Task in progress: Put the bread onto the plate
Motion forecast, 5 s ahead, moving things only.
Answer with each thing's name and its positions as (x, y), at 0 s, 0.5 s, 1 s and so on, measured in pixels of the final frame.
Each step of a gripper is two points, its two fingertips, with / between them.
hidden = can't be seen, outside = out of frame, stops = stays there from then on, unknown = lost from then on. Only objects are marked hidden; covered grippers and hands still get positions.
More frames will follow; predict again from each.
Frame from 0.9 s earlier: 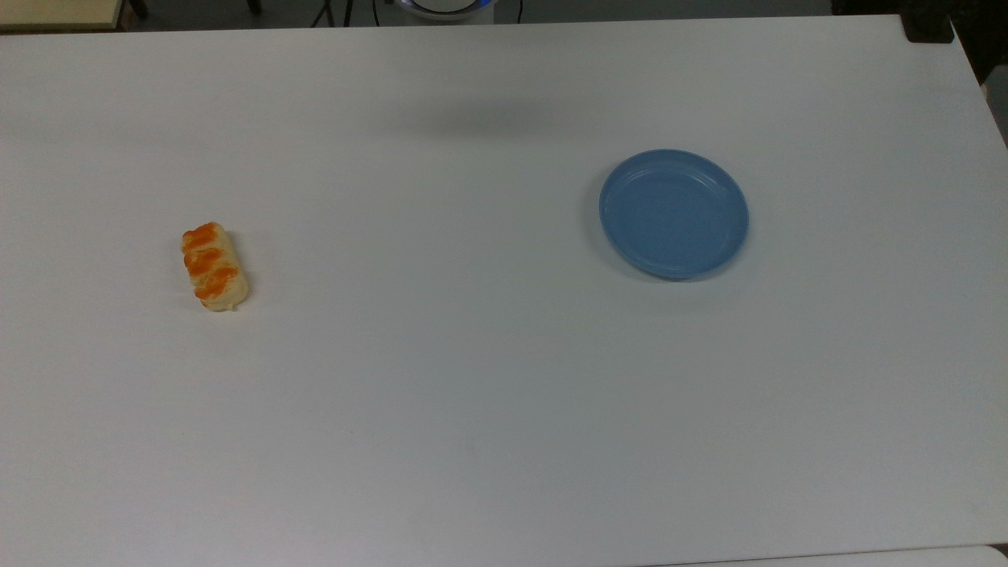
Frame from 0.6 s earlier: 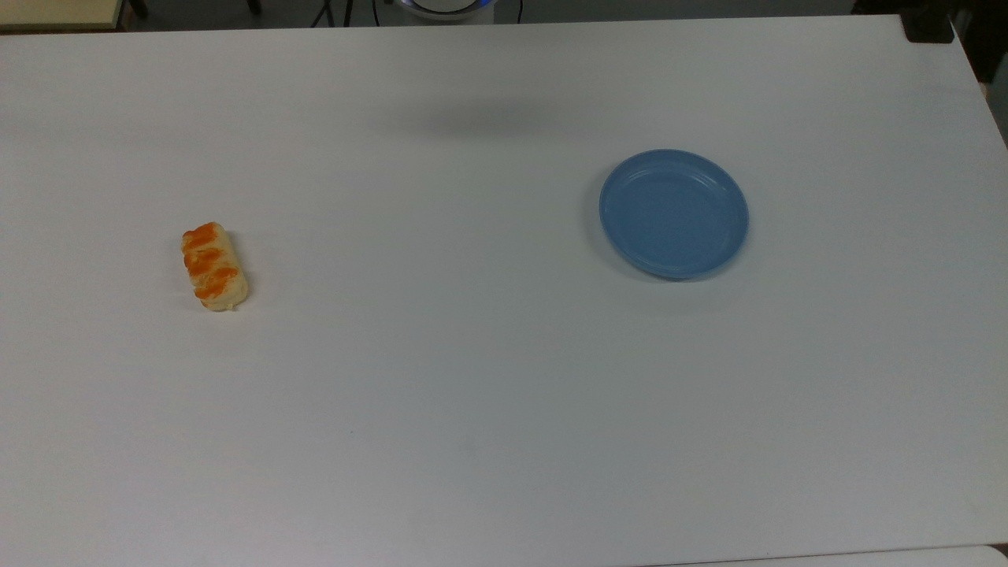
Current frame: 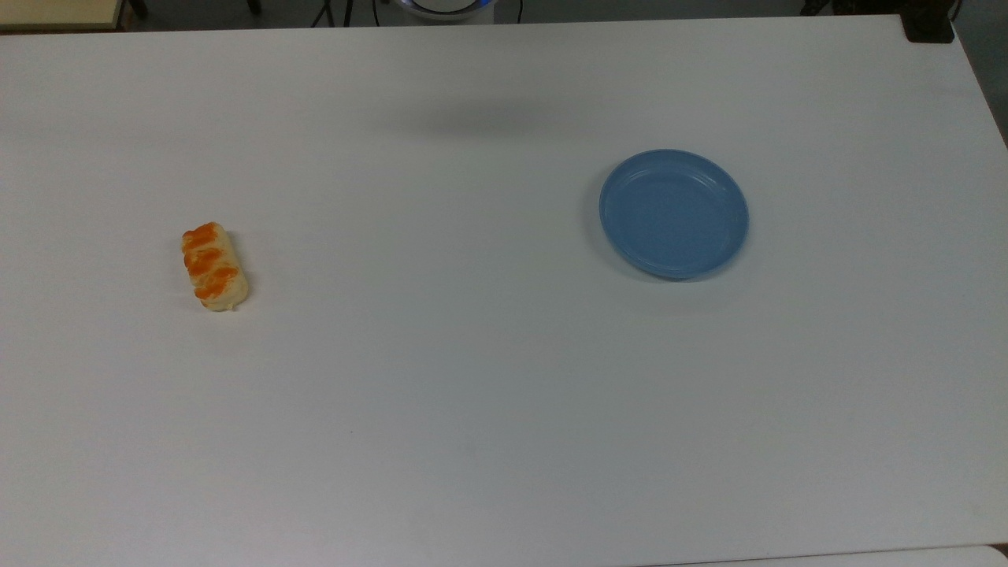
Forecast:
golden bread roll: (214, 266) (214, 266) (214, 266) (214, 266) (214, 266) (214, 266) (214, 267) (219, 259) (293, 187) (504, 150) (634, 160)
gripper: outside outside outside (200, 10)/(293, 10) (112, 77)/(202, 75) (131, 197)/(209, 196) (172, 249)/(244, 247) (200, 259)/(232, 259) (276, 172)/(294, 172) (497, 135)/(516, 136) (645, 150)/(663, 151)

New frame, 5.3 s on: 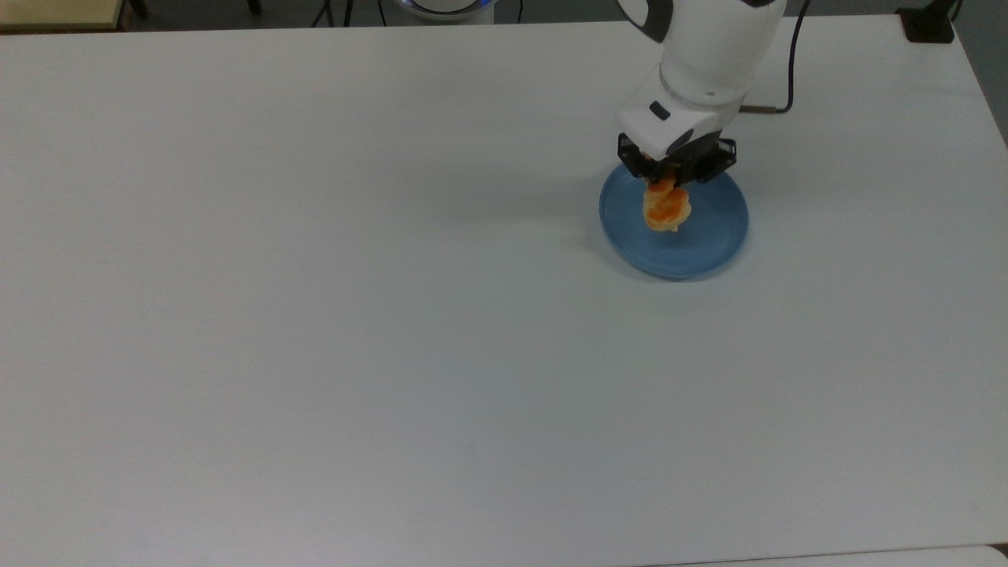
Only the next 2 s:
golden bread roll: (666, 192) (672, 216) stops
gripper: (657, 186)/(674, 187) (664, 211)/(681, 213) (645, 207)/(702, 217) (582, 151)/(653, 172) (324, 6)/(407, 36)

